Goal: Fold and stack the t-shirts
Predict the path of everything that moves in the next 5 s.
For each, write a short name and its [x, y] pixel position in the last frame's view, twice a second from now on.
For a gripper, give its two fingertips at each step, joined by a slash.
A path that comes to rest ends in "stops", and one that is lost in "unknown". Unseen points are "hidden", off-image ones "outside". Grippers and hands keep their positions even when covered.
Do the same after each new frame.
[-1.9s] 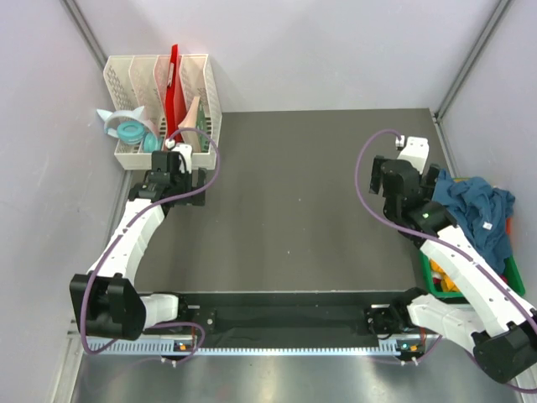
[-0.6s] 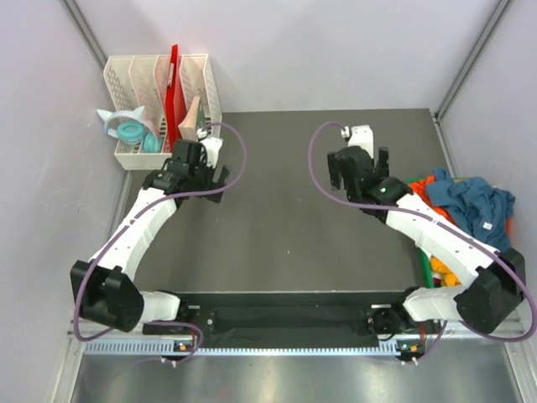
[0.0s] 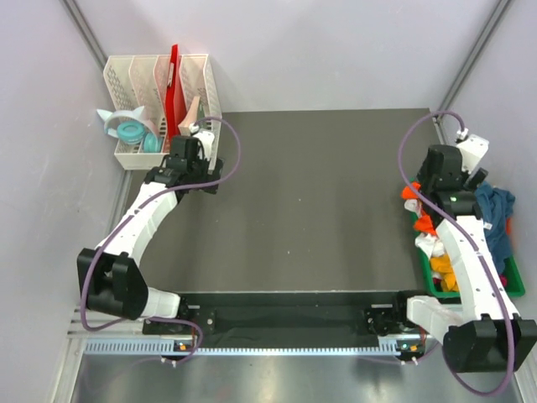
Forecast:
blue t-shirt: [472, 214] [472, 214] [472, 214] [473, 214] [453, 209] [328, 186] [267, 181] [264, 185] stops
robot's left gripper: [186, 176]/[214, 183] [186, 187]/[213, 194] [192, 187]/[218, 192] [196, 188]/[221, 192] [196, 185]/[221, 190] [194, 181]/[219, 186] [192, 183]/[218, 189] [191, 191]/[218, 196] [190, 198]/[216, 203] [185, 196]/[211, 202] [184, 198]/[210, 203]
robot's right gripper: [434, 174]/[462, 189] [460, 174]/[481, 190] [467, 189]/[483, 205] [460, 218]/[462, 220] [454, 203]/[454, 203] [352, 105]/[352, 105] [261, 159]/[265, 158] [335, 169]/[358, 170] [358, 187]/[375, 192] [361, 192]/[375, 196] [363, 186]/[373, 189]

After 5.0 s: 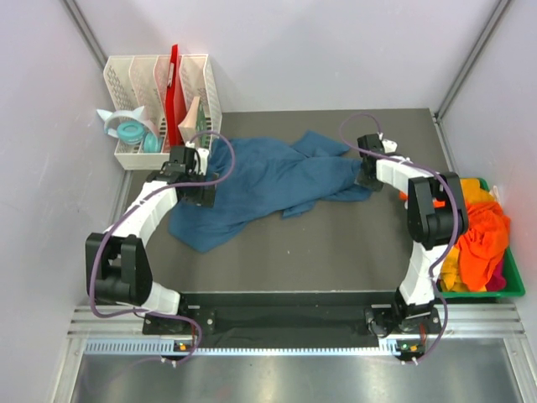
blue t-shirt: [264, 185] [265, 185] [268, 186] [276, 188] [287, 190] [289, 192] [289, 192] [289, 192] [289, 192] [289, 192] [291, 186]
robot's left gripper: [184, 198]/[210, 203] [169, 201]/[195, 201] [172, 210]/[188, 209] [181, 194]/[181, 194] [171, 170]/[186, 170] [187, 210]/[207, 211] [193, 224]/[208, 224] [195, 222]/[199, 223] [202, 221]/[216, 226] [202, 224]/[213, 227] [205, 223]/[205, 223]
robot's right gripper: [364, 186]/[372, 189] [373, 194]/[373, 194] [378, 196]/[379, 197] [388, 179]/[388, 179] [403, 142]/[404, 142] [399, 166]/[399, 166] [398, 170]/[399, 170] [397, 175]/[397, 175] [394, 179]/[395, 179] stops

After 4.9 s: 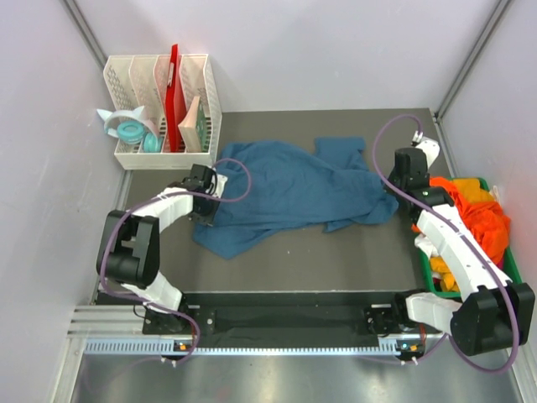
blue t-shirt: [289, 191] [312, 147] [309, 191] [309, 162] [298, 150] [300, 163] [308, 180] [297, 180] [296, 183] stops
robot's left gripper: [207, 224]/[207, 224] [175, 111]/[175, 111] [175, 157]/[175, 157] [176, 103]/[176, 103] [172, 121]/[172, 121] [162, 117]/[162, 117] [166, 130]/[166, 130] [196, 133]/[196, 133] [183, 119]/[205, 122] [184, 173]/[203, 177] [188, 192]/[206, 196]
robot's right gripper: [394, 182]/[395, 182] [444, 91]/[444, 91] [451, 125]/[452, 125] [440, 79]/[441, 80] [440, 98]/[441, 98] [451, 103]/[451, 104] [445, 102]/[446, 102] [395, 114]/[395, 114] [381, 104]/[406, 114] [361, 179]/[372, 184] [357, 199]/[367, 203]

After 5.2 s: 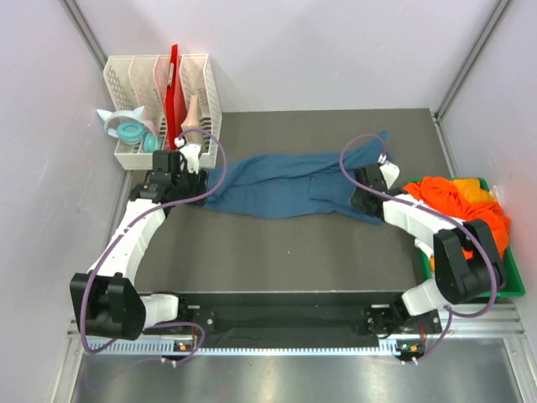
robot's left gripper: [188, 192]/[206, 196] [188, 195]/[206, 199] [188, 199]/[206, 202] [190, 200]/[206, 202] [191, 199]/[208, 201] [191, 199]/[208, 201] [191, 199]/[208, 201] [191, 200]/[207, 202] [195, 195]/[209, 196] [197, 198]/[211, 199] [197, 201]/[211, 202]
robot's right gripper: [355, 202]/[364, 206] [358, 202]/[367, 207] [361, 206]/[362, 206] [366, 176]/[366, 176] [365, 205]/[370, 207] [362, 209]/[369, 212] [361, 212]/[362, 213] [372, 181]/[372, 181] [384, 183]/[384, 183] [363, 200]/[383, 206] [356, 212]/[370, 218]

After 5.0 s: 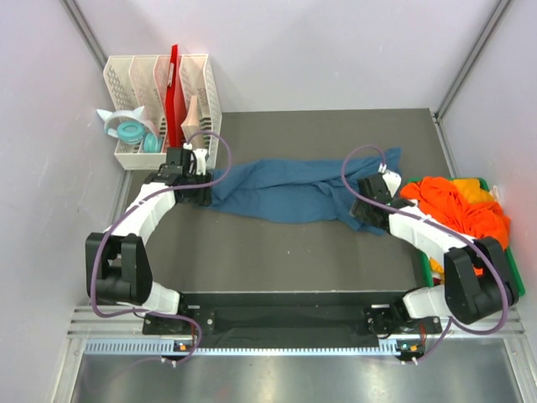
robot's left gripper: [197, 201]/[211, 202] [198, 201]/[212, 203] [199, 202]/[213, 204] [199, 203]/[214, 205] [199, 203]/[213, 205] [199, 204]/[214, 205] [194, 200]/[213, 202] [206, 207]/[220, 209] [208, 198]/[222, 200] [212, 197]/[221, 198] [212, 190]/[212, 190]
robot's right gripper: [356, 212]/[370, 218] [348, 212]/[362, 219] [349, 220]/[366, 228] [349, 219]/[363, 226] [353, 218]/[360, 221] [353, 213]/[360, 216] [356, 208]/[357, 208] [357, 200]/[357, 200] stops

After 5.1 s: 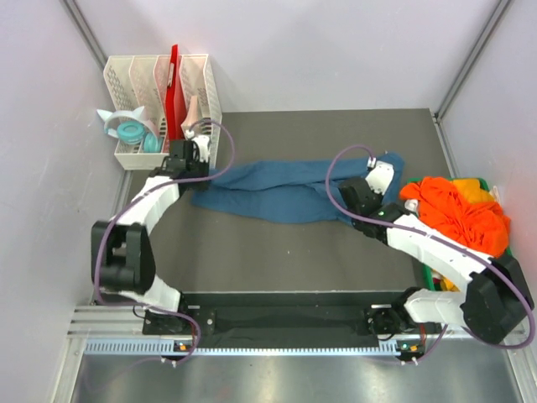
blue t-shirt: [301, 191] [285, 193] [292, 186] [290, 204] stops
robot's left gripper: [206, 184]/[206, 184] [171, 150]/[171, 150] [175, 160]/[175, 160] [194, 181]/[194, 181] [198, 158]/[211, 159] [198, 176]/[208, 177] [200, 191]/[210, 191] [201, 187]/[211, 187] [202, 184]/[212, 184] [202, 182]/[214, 181] [204, 175]/[215, 174]
robot's right gripper: [361, 201]/[361, 201] [403, 144]/[403, 144] [413, 139]/[413, 140] [396, 164]/[397, 164] [381, 163]/[382, 163] [375, 160]/[376, 160] [375, 160]/[375, 160] [374, 163]/[374, 164] stops

